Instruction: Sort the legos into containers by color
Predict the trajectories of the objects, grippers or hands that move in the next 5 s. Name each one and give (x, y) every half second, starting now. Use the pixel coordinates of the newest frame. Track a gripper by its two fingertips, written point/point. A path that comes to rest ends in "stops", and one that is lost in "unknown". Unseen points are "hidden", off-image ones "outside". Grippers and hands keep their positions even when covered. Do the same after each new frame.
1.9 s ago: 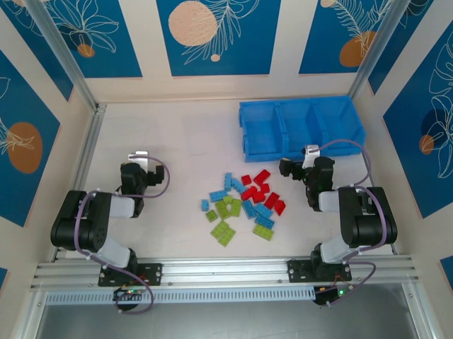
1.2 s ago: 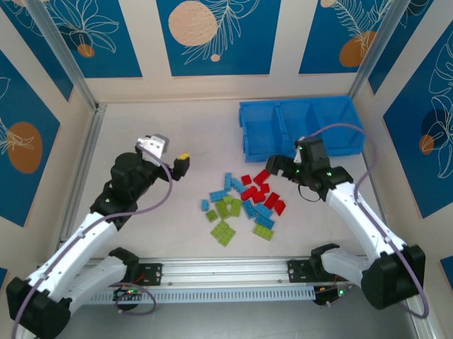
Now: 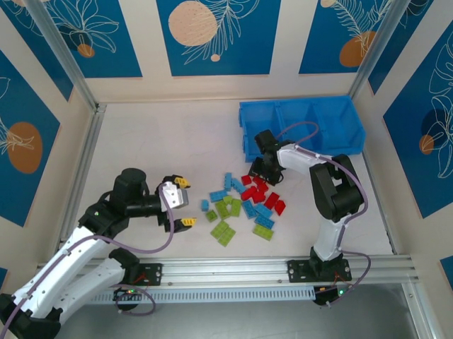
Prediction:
long red lego brick: (260, 180) (264, 179) hidden (332, 138) stops
small red lego brick: (246, 180) (246, 180) (246, 180) (246, 180) (246, 180) (246, 180) (246, 180) (248, 180) (258, 179) stops
long blue lego brick: (239, 186) (239, 186) (239, 186) (239, 186) (239, 186) (239, 186) (239, 186) (242, 185) (248, 182) stops
robot's left gripper: (190, 188)/(196, 218) (190, 187)/(196, 218) (191, 187)/(197, 217) (191, 187)/(197, 217) (190, 185)/(197, 214) (191, 170)/(207, 183) (213, 183)/(228, 185) (219, 182)/(233, 185) (228, 177)/(243, 180) (211, 174)/(228, 176) (220, 171)/(236, 172)
robot's right gripper: (254, 176)/(266, 181) (262, 175)/(269, 178) (327, 119)/(331, 124) (335, 119)/(341, 129) (310, 132)/(318, 143) (247, 192)/(261, 195) (254, 190)/(269, 194) (261, 193)/(277, 199) stops

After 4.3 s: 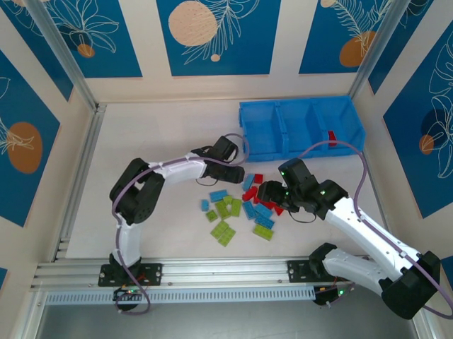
long blue lego brick: hidden (230, 174) hidden hidden hidden hidden (269, 141) stops
robot's left gripper: (225, 174)/(239, 177) (216, 168)/(237, 170) (224, 174)/(230, 175) (242, 133)/(247, 134) (269, 126)/(274, 129) (262, 127)/(271, 131) (196, 150)/(209, 166) (178, 175)/(191, 204) stops
robot's right gripper: (262, 194)/(278, 200) (262, 194)/(278, 200) (263, 195)/(279, 201) (266, 190)/(283, 197) (275, 191)/(292, 199) (276, 192)/(292, 199) (245, 200)/(263, 202) (217, 225)/(236, 222) (201, 217)/(216, 212) (206, 217)/(216, 214) (210, 215)/(217, 212)

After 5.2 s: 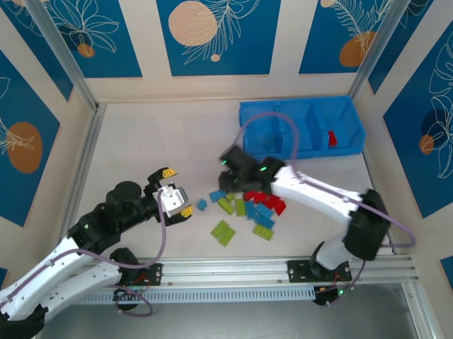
sloped red lego brick: (280, 207) (280, 207) (280, 207) (280, 207) (280, 208) (282, 208) (285, 207) (286, 208) hidden hidden (336, 128)
robot's right gripper: (224, 184)/(232, 183) (300, 122)/(306, 125) (297, 125)/(310, 133) (281, 198)/(297, 210) (275, 203)/(286, 212) (280, 205)/(285, 209) (283, 203)/(290, 208) (282, 203)/(291, 211) (286, 208)/(291, 212) (328, 143)/(331, 147) (340, 120)/(347, 130)

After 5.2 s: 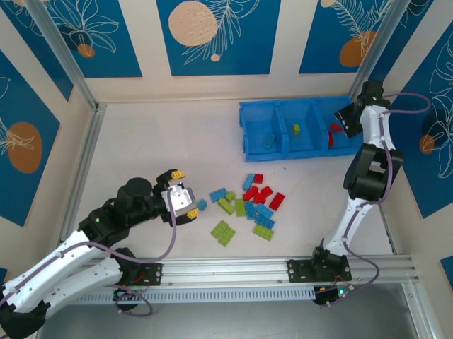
small green lego brick: (296, 129) (296, 129) (296, 129) (296, 129) (296, 129) (296, 129) (296, 129) (299, 128) (304, 127) hidden (305, 127)
long green lego brick: (263, 232) (263, 232) (261, 231) (254, 229) (250, 227) (254, 220) (275, 180) (299, 131) (295, 137) stops
robot's left gripper: (184, 177)/(196, 206) (184, 177)/(196, 207) (186, 178)/(197, 207) (186, 178)/(197, 207) (186, 178)/(197, 208) (186, 178)/(197, 208) (187, 179)/(198, 208) (186, 179)/(197, 209) (190, 177)/(203, 201) (189, 186)/(204, 196) (198, 198)/(209, 204)
robot's right gripper: (338, 119)/(345, 130) (283, 160)/(296, 169) (258, 228)/(282, 235) (245, 226)/(267, 235) (239, 224)/(263, 233) (245, 227)/(260, 232) (273, 164)/(286, 174) (296, 120)/(307, 131) (298, 112)/(313, 128) (247, 202)/(273, 199) (249, 193)/(278, 192)

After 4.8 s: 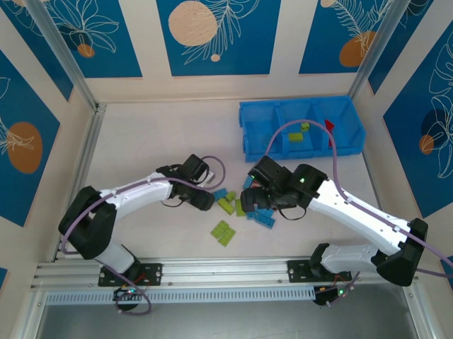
long red lego brick: (277, 201) (277, 201) (277, 201) (277, 201) (277, 201) (277, 202) (277, 202) (282, 198) (306, 172) (329, 147) (338, 137)
robot's left gripper: (194, 194)/(208, 203) (202, 202)/(206, 204) (213, 183)/(217, 186) (265, 123)/(269, 125) (267, 125)/(274, 131) (236, 162)/(244, 173) (192, 195)/(202, 222) (190, 197)/(199, 227) (187, 194)/(197, 224) (184, 192)/(196, 222) (179, 185)/(202, 204)
robot's right gripper: (249, 203)/(277, 199) (244, 185)/(272, 185) (248, 180)/(274, 184) (269, 174)/(294, 181) (281, 181)/(307, 187) (277, 191)/(301, 201) (270, 197)/(287, 205) (275, 203)/(283, 206) (322, 153)/(327, 159) (339, 124)/(345, 134) (331, 119)/(338, 134)

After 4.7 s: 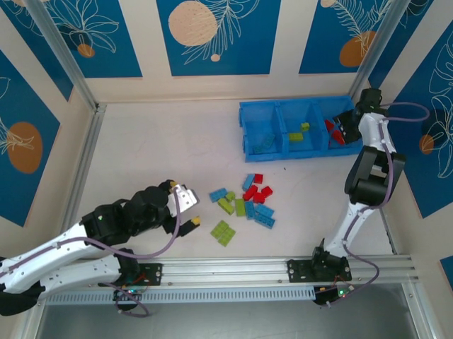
long blue lego brick: (218, 195) (218, 195) (218, 195) (218, 195) (218, 195) (217, 195) hidden hidden hidden (260, 134) (260, 134)
robot's left gripper: (181, 189)/(197, 217) (185, 185)/(209, 200) (197, 191)/(220, 187) (206, 196)/(228, 185) (208, 199)/(225, 192) (218, 181)/(233, 178) (266, 117)/(281, 120) (261, 119)/(279, 127) (214, 142)/(234, 156) (167, 180)/(188, 204) (161, 188)/(180, 211)
robot's right gripper: (337, 123)/(344, 136) (295, 132)/(307, 144) (254, 192)/(270, 195) (258, 191)/(275, 194) (256, 194)/(273, 197) (252, 195)/(270, 196) (269, 191)/(286, 194) (277, 195)/(295, 199) (263, 197)/(285, 201) (240, 191)/(253, 192) (241, 195)/(253, 198)

